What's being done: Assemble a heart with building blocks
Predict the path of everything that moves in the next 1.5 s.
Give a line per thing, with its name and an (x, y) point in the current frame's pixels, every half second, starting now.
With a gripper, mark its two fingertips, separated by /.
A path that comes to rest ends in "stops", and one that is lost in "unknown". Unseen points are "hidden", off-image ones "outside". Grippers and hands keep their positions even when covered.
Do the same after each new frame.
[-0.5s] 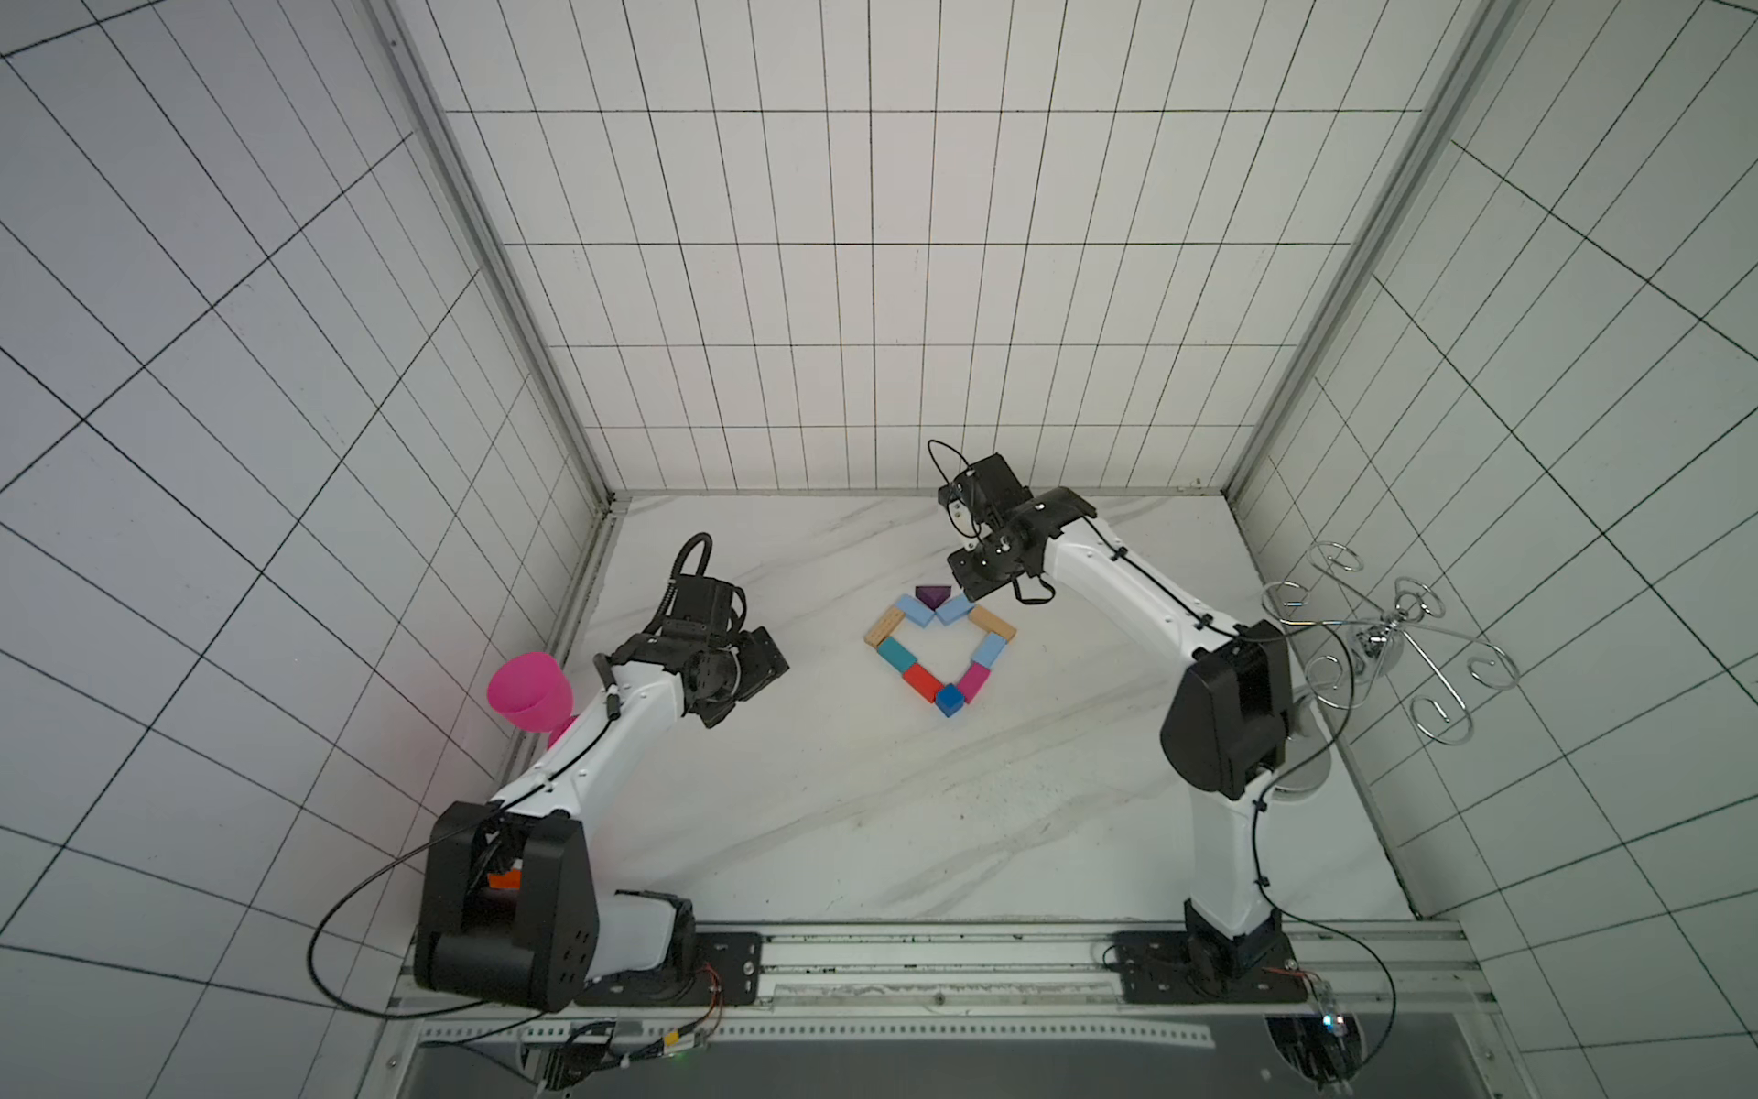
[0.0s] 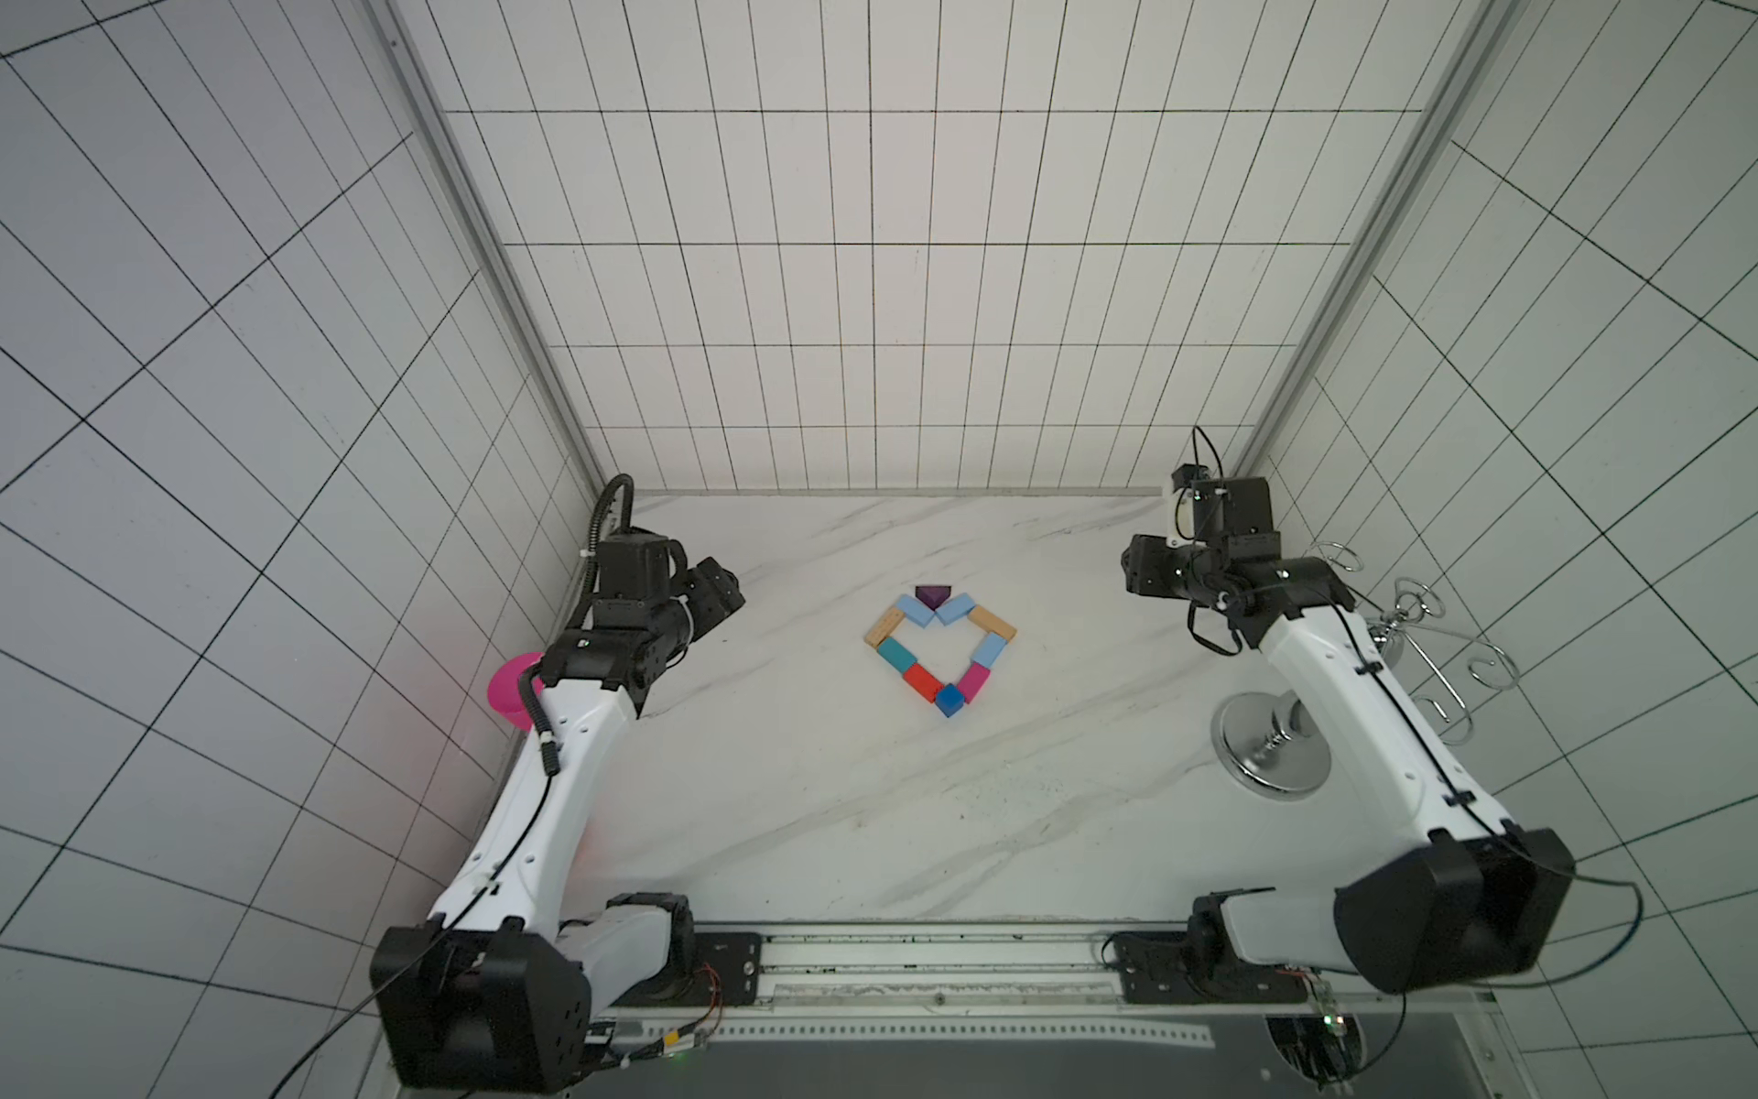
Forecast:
robot's left gripper: (685, 617)/(734, 580) (622, 684)/(684, 660) (641, 657)/(696, 637) (665, 632)/(727, 620)
robot's right gripper: (1122, 558)/(1161, 562) (1143, 713)/(1217, 724) (1124, 674)/(1193, 676) (1119, 642)/(1180, 645)

